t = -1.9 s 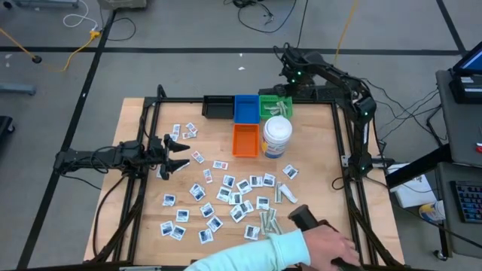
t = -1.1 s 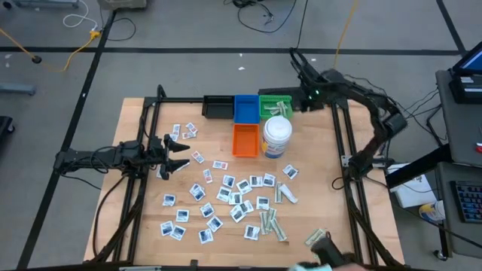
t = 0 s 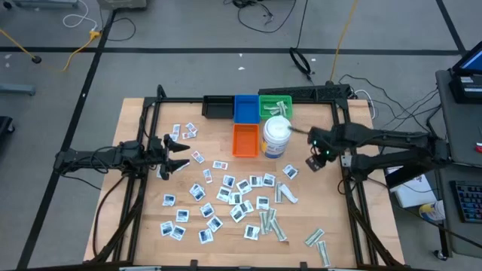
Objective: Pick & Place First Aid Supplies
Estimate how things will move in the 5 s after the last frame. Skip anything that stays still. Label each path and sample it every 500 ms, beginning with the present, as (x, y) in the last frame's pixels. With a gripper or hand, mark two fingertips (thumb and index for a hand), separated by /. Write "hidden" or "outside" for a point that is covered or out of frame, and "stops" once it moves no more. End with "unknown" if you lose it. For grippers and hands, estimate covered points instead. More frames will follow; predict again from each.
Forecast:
pale green sachet: (315, 237) (315, 237) (315, 237) (315, 237) (314, 236) (313, 227) (315, 206) (312, 184) (308, 162) (310, 144) (308, 128)
robot's right gripper: (315, 162)/(320, 159) (313, 190)/(316, 184) (314, 225)/(312, 217) (322, 238)/(318, 230) (316, 232)/(315, 230) (315, 229)/(315, 229) (321, 206)/(321, 206) (318, 186)/(318, 186) (313, 163)/(313, 163) (312, 148)/(312, 148) (310, 132)/(310, 132)

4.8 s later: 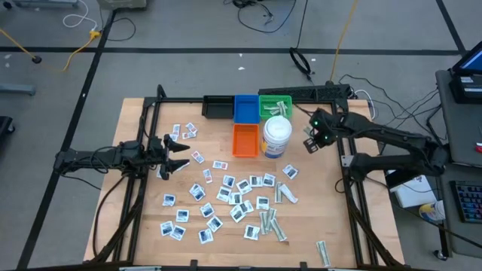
pale green sachet: (312, 135) (302, 117) (293, 110) (287, 110) (280, 110) stops
robot's right gripper: (315, 139)/(315, 139) (303, 122)/(303, 122) (293, 105)/(293, 105) (287, 103)/(288, 103) (288, 101)/(292, 99) (301, 105)/(305, 105) (311, 124)/(316, 125) (309, 148)/(314, 148) (307, 173)/(312, 172) (315, 203)/(321, 202) (320, 223)/(326, 222)

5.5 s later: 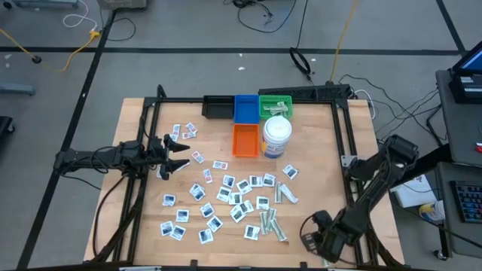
pale green sachet: (323, 254) hidden hidden hidden hidden hidden hidden (323, 161) (327, 154) (335, 155) (334, 144)
white wipes canister: (276, 138) (276, 138) (276, 138) (276, 138) (276, 138) (276, 138) (276, 138) (276, 133) (276, 123) stops
robot's right gripper: (317, 246)/(322, 244) (321, 254)/(324, 253) (320, 250)/(326, 248) (322, 248)/(323, 248) (327, 226)/(327, 226) (327, 203)/(327, 203) (319, 175)/(319, 175) (319, 152)/(319, 152) (322, 148)/(322, 148) (333, 150)/(333, 150) (333, 137)/(333, 137)

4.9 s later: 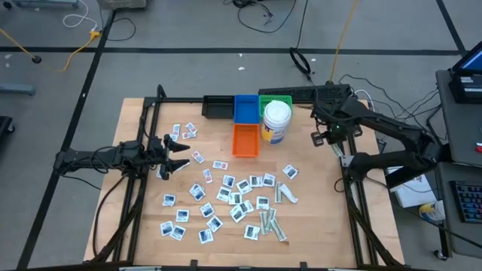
pale green sachet: (335, 147) (332, 135) (327, 125) (316, 113) (298, 101) (288, 104) hidden hidden hidden hidden hidden
human hand: outside outside outside (368, 269)/(388, 269) (349, 268)/(373, 265) (330, 266)/(355, 259) (331, 267)/(357, 263) (341, 269)/(364, 269) outside outside outside
robot's right gripper: (334, 140)/(334, 140) (332, 126)/(332, 126) (330, 123)/(330, 123) (317, 110)/(317, 110) (295, 92)/(295, 92) (283, 97)/(283, 97) (280, 98)/(285, 97) (299, 102)/(304, 100) (311, 111)/(316, 111) (316, 133)/(322, 133) (309, 152)/(314, 150)

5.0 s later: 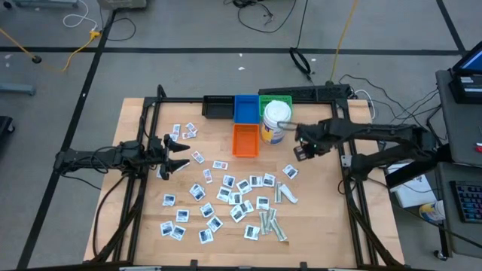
robot's right gripper: (309, 152)/(314, 150) (305, 173)/(310, 171) (295, 188)/(300, 185) (286, 195)/(290, 192) (291, 198)/(294, 193) (290, 199)/(292, 198) (297, 195)/(297, 195) (314, 180)/(314, 180) (313, 165)/(313, 165) (316, 147)/(316, 147) (318, 132)/(318, 132)

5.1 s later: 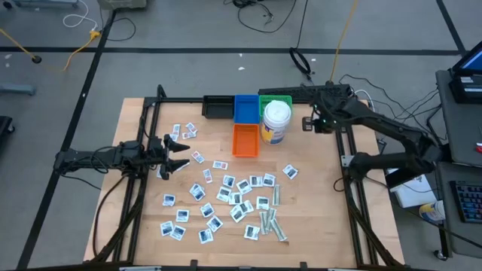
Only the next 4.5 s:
human hand: outside outside (359, 269)/(382, 269) (340, 269)/(362, 267) (340, 269)/(363, 268) (352, 269)/(375, 269) outside outside outside outside
robot's right gripper: (315, 128)/(315, 128) (308, 112)/(308, 112) (302, 99)/(302, 99) (284, 104)/(284, 104) (282, 104)/(286, 104) (290, 98)/(296, 98) (309, 110)/(314, 110) (319, 127)/(324, 128) (307, 145)/(312, 144) (303, 171)/(307, 169)

